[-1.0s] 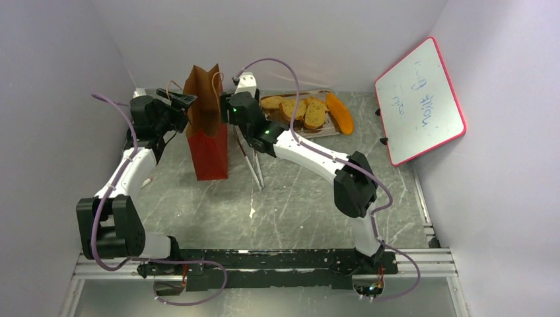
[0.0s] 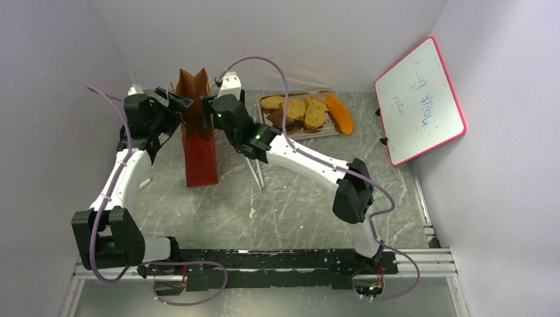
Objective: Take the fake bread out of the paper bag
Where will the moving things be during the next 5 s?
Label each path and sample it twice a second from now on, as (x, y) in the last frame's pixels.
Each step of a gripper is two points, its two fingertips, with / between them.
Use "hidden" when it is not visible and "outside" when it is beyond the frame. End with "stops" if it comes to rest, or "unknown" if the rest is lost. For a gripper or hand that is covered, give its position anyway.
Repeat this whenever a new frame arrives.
robot's left gripper: (181, 119)/(192, 101) (179, 119)/(190, 102) (177, 120)/(187, 102) (177, 122)/(185, 103) (187, 130)/(198, 115) (188, 130)/(201, 117) (192, 125)/(207, 116) (177, 106)/(194, 97) (135, 112)/(156, 97) (130, 118)/(151, 101) (122, 122)/(141, 102)
robot's right gripper: (207, 110)/(228, 106) (202, 114)/(223, 110) (210, 117)/(213, 116) (217, 114)/(218, 114) (217, 113)/(218, 113) (216, 112)/(217, 112) (216, 108)/(217, 108) (221, 108)/(222, 107) (218, 110)/(229, 108) (212, 105)/(229, 103) (215, 108)/(238, 103)

